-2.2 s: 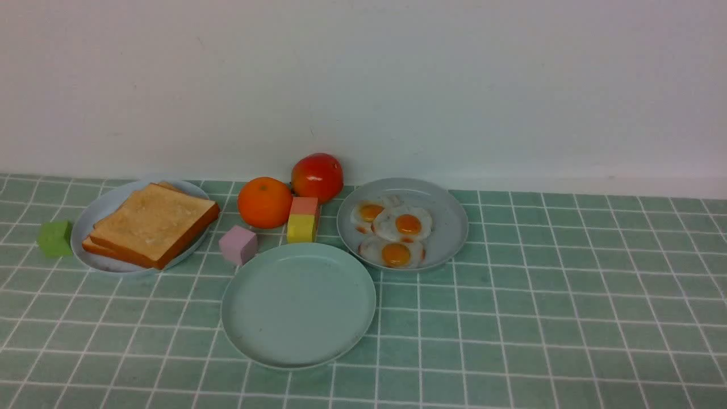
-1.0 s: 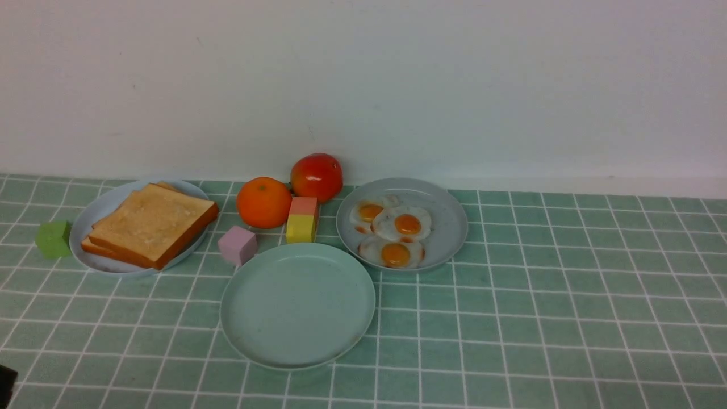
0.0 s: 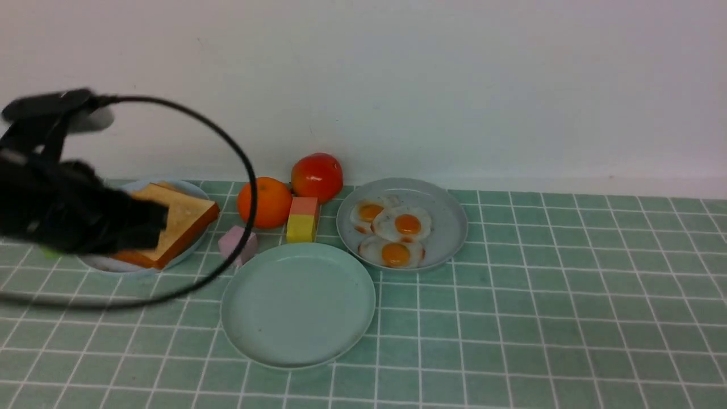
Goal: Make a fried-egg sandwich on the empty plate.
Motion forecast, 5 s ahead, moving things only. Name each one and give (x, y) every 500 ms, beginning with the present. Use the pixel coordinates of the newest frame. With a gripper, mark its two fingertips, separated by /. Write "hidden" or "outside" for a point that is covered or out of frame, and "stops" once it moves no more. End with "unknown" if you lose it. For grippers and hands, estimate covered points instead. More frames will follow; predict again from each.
toast slice: (154, 223) (154, 223) (153, 226) (153, 224) (154, 224) (213, 249) (285, 279) (302, 309) stops
robot's left gripper: (152, 242)/(152, 242) (159, 209)/(179, 214) (159, 211)/(197, 223) (152, 199)/(189, 216) (168, 226)/(197, 244) (173, 216)/(178, 219) (295, 279)/(300, 285) (316, 324)/(322, 340) (274, 226)/(321, 256) (142, 318)/(142, 318) (123, 324)/(123, 324)
robot's right gripper: outside outside (719, 329)/(721, 328) (712, 331)/(715, 330) (716, 332)/(720, 330) (713, 332)/(717, 330) (711, 332)/(718, 329) (708, 360)/(724, 351) (641, 306)/(669, 296) (474, 215)/(489, 216) (419, 209)/(441, 210)

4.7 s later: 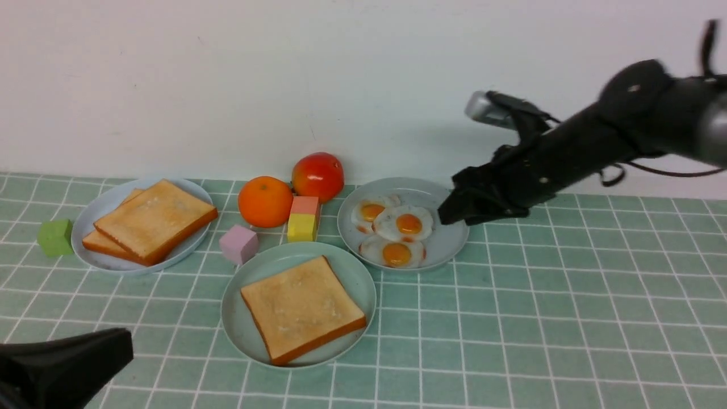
fried egg: (403, 223) (403, 223) (403, 223) (399, 223) (399, 223) (399, 223) (397, 221) (399, 210) (375, 229) (329, 275) (313, 293)
robot's left gripper: (123, 343)/(123, 343) (123, 322)/(123, 322) (127, 325)/(127, 325) (128, 324)/(128, 324) (130, 326)/(130, 326) (130, 326)/(131, 327) (130, 326)/(131, 327) (127, 324)/(129, 324) (120, 323)/(123, 324) (107, 313)/(110, 314) (106, 312)/(111, 314)
robot's right gripper: (440, 215)/(463, 217) (414, 207)/(436, 208) (414, 210)/(435, 211) (412, 221)/(430, 222) (412, 210)/(430, 212) (409, 207)/(427, 209) (411, 213)/(420, 214) (415, 174)/(419, 175) (418, 171)/(422, 172) (335, 238)/(339, 239) (321, 255)/(324, 257)

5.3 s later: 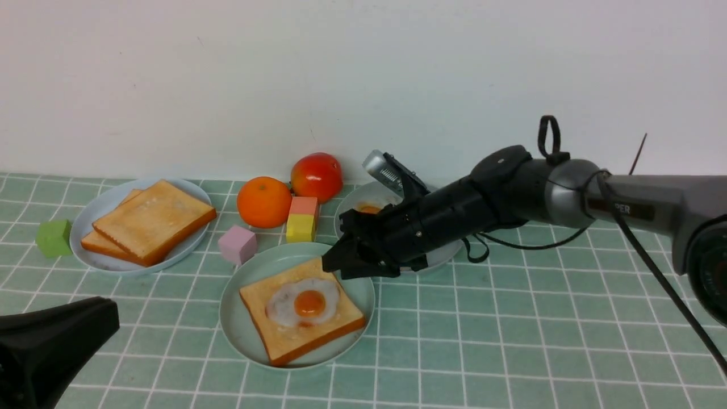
toast slice: (154, 220) (154, 220) (154, 220) (154, 220) (154, 220) (153, 207) (196, 223) (289, 296) stops
robot's left gripper: (106, 312)/(111, 315) (150, 337)/(151, 337) (205, 270)/(205, 270) (155, 208)/(165, 214) (164, 219)/(188, 238) (173, 228)/(178, 233) (219, 195)/(222, 198) (308, 306)/(310, 310) (314, 309)/(325, 327) (310, 241)/(322, 249) (110, 323)/(110, 323)
robot's right gripper: (323, 264)/(340, 272) (451, 187)/(458, 187) (650, 188)/(651, 187) (716, 207)/(719, 206) (713, 202)/(716, 201) (700, 216)/(704, 214) (699, 227)/(703, 225) (693, 251)/(696, 248) (694, 269)/(698, 266) outside outside

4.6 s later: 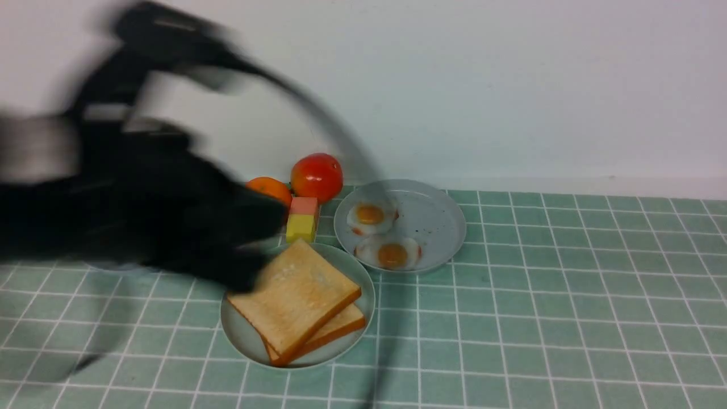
robot's left gripper: (287, 221)/(288, 221) (98, 347)/(98, 347) (120, 403)/(120, 403) (123, 408)/(123, 408) outside outside (40, 359)/(40, 359) outside stops

